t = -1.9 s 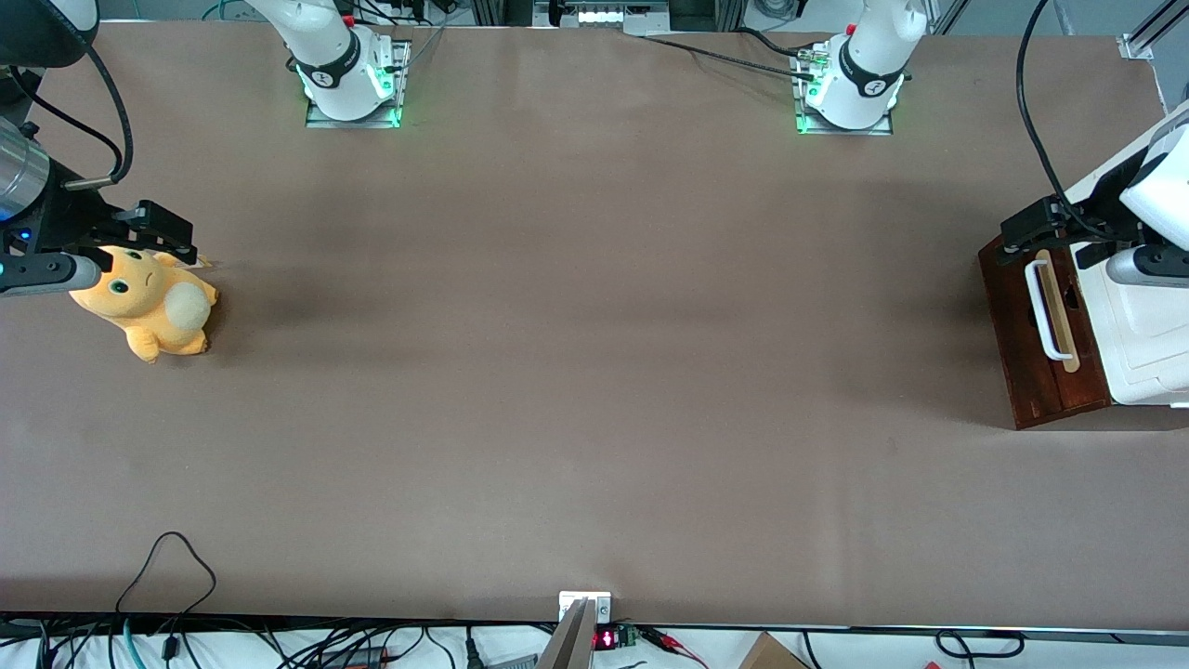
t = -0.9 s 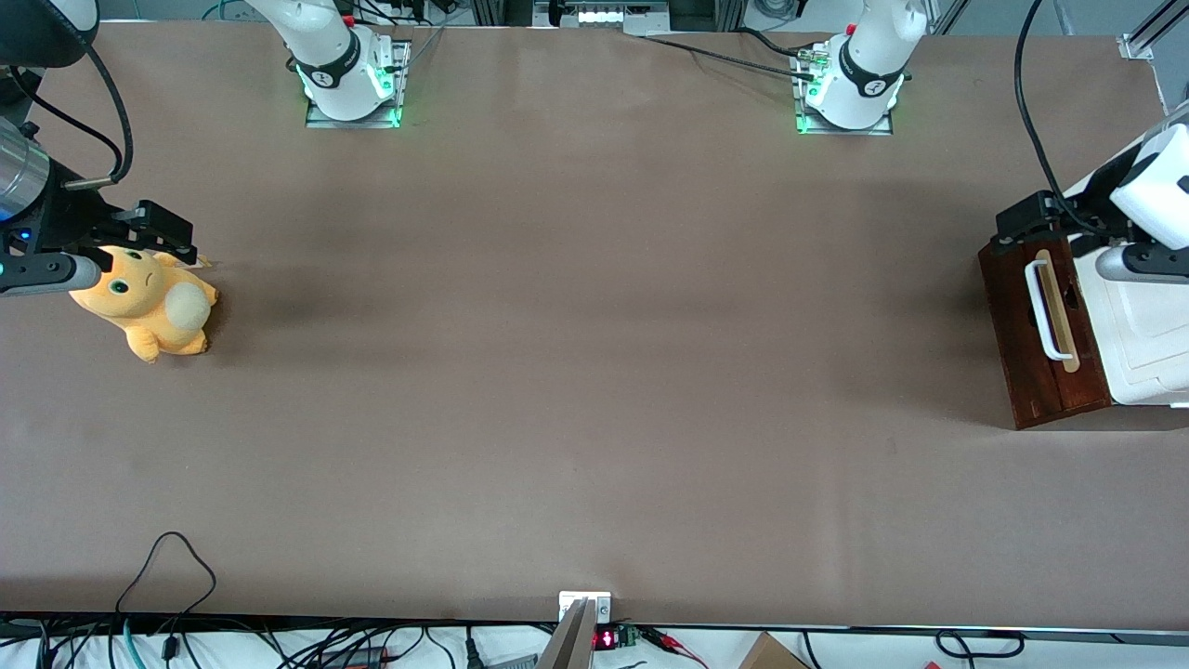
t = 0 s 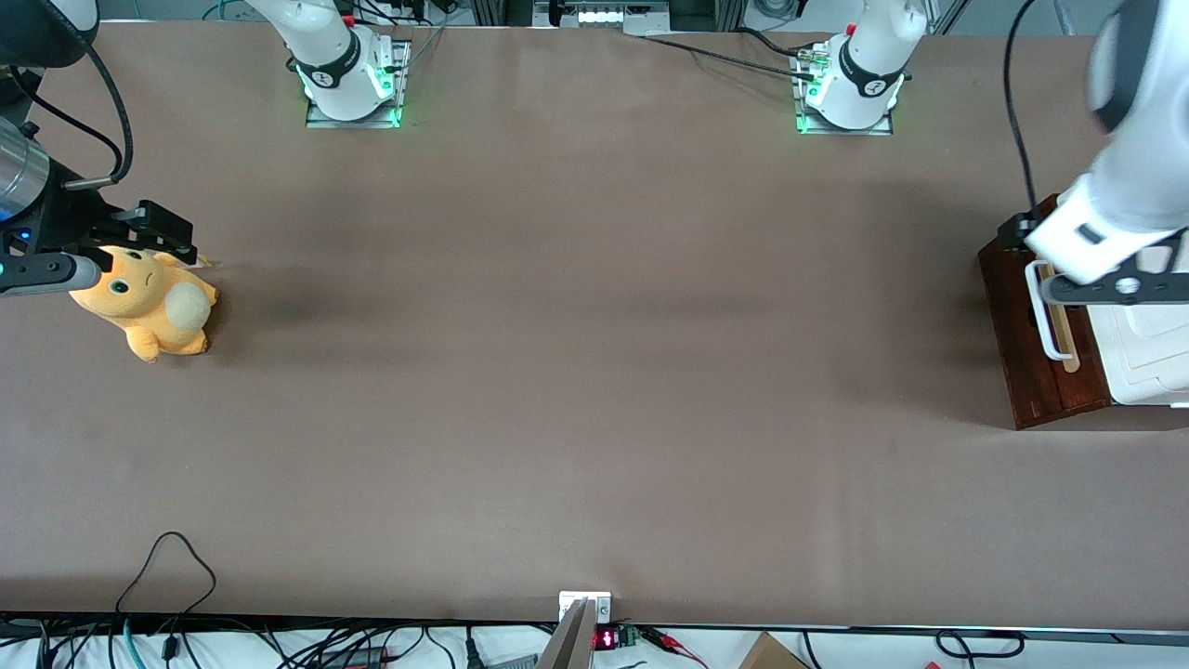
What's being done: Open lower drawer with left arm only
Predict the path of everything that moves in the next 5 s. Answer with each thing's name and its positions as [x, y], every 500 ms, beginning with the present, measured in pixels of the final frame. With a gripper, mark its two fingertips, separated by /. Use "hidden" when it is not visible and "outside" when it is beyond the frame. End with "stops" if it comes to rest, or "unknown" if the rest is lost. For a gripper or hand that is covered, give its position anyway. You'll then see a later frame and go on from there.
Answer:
gripper: [1019, 249]/[1108, 245] [997, 263]/[1081, 251] [989, 281]/[1055, 270] [971, 287]/[1018, 283] [972, 292]/[1014, 292] [990, 294]/[1031, 296] [1008, 297]/[1051, 299] [1004, 305]/[1047, 306] [1007, 306]/[1050, 303] [1012, 308]/[1054, 303] [1024, 306]/[1066, 301]

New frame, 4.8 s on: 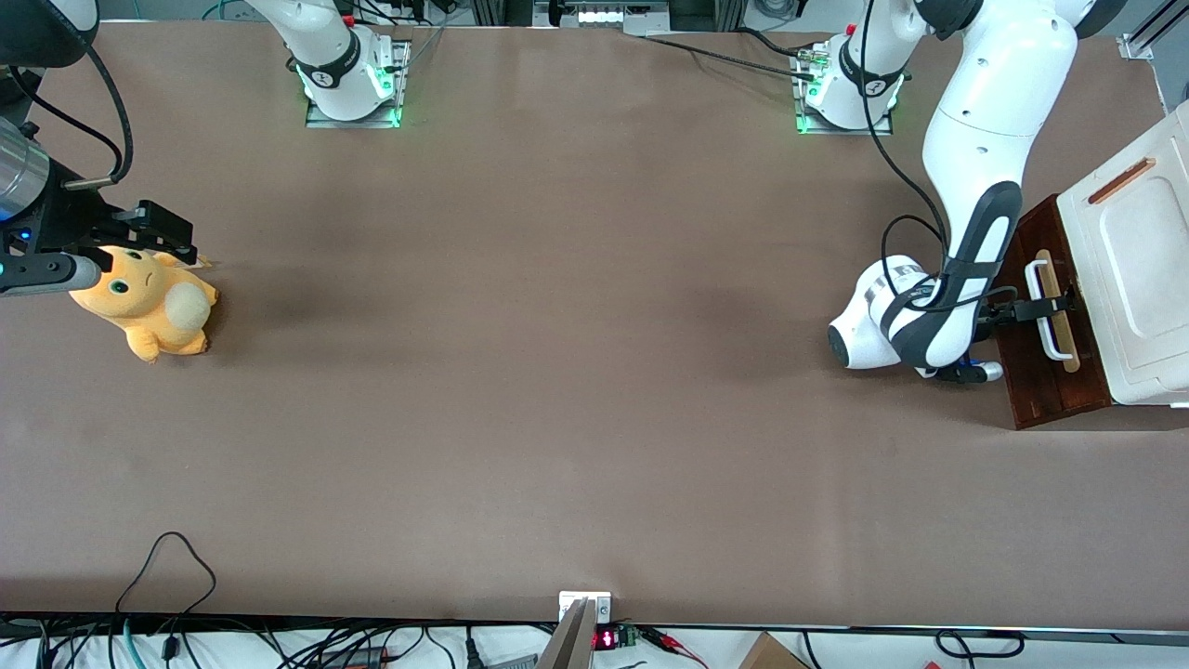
gripper: [1023, 306]/[1067, 301] [1030, 305]/[1066, 300] [1038, 302]/[1067, 298] [1039, 302]/[1066, 298] [1038, 302]/[1063, 299] [1040, 302]/[1063, 299] [1042, 302]/[1061, 299] stops

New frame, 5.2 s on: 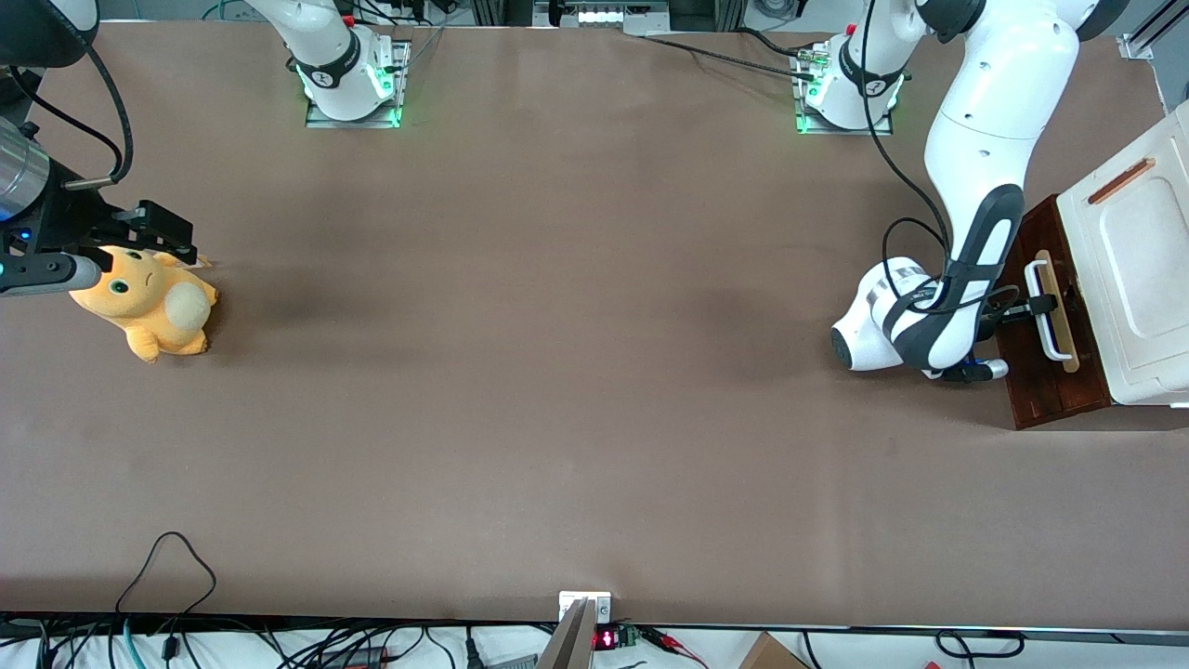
wooden lower drawer with white handle: [1074, 308] [1074, 308] [1073, 308] [1070, 308] [1065, 308] [1058, 308] [1051, 308] [1045, 308] stops
gripper: [1051, 301]/[1060, 299] [1051, 301]/[1060, 299] [1051, 301]/[1060, 299] [1049, 302]/[1057, 300] [1043, 303]/[1052, 301] [1030, 304]/[1038, 302] [1020, 305]/[1028, 303] [1009, 305]/[1017, 303] [1002, 304]/[1010, 302] [997, 302]/[1005, 301] [991, 301]/[999, 300]

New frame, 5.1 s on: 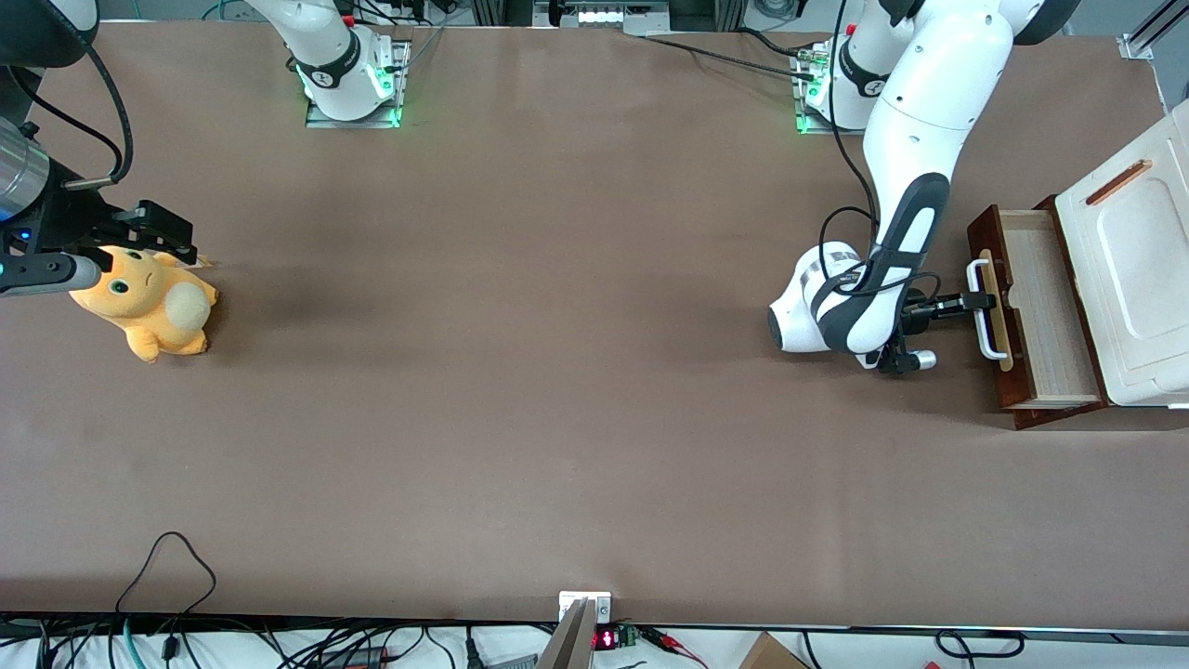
gripper: [991, 301]/[999, 300] [990, 301]/[998, 299] [984, 301]/[992, 299] [982, 301]/[990, 299] [980, 301]/[987, 299] [961, 293]/[979, 288] [944, 295]/[977, 286] [927, 302]/[969, 293] [942, 312]/[1004, 300] [971, 318]/[1045, 303] [980, 329]/[1050, 315]

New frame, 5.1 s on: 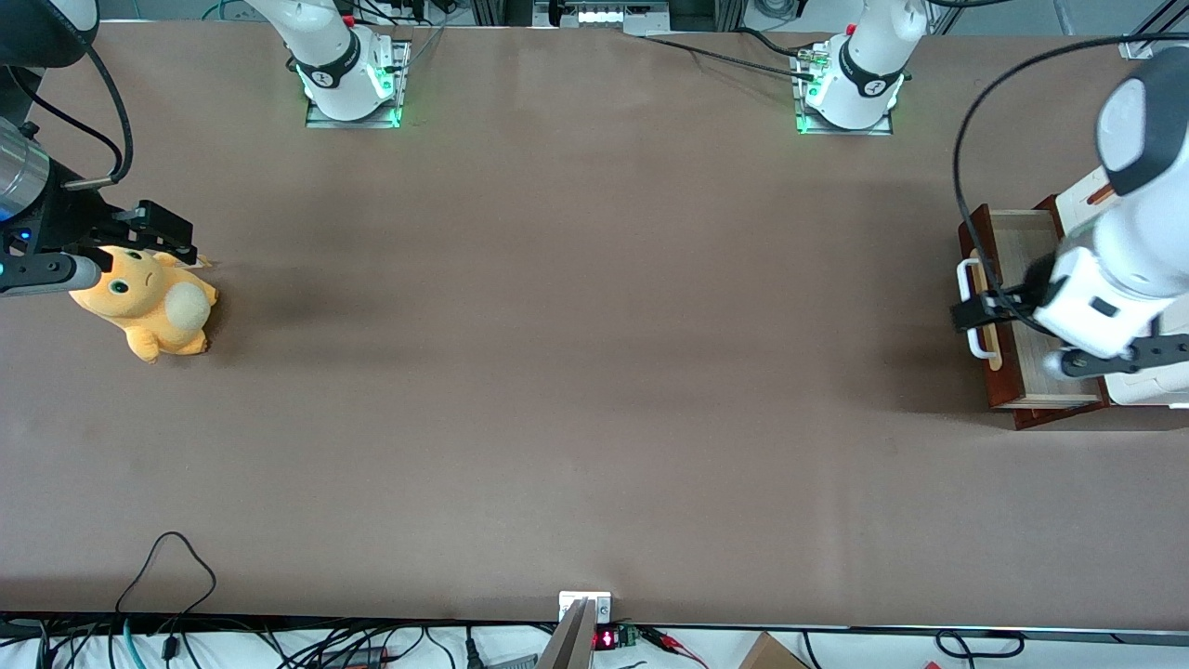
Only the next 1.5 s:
gripper: [958, 325]/[1029, 314] [985, 296]/[1061, 295] [984, 285]/[1058, 286] [978, 267]/[1053, 267]

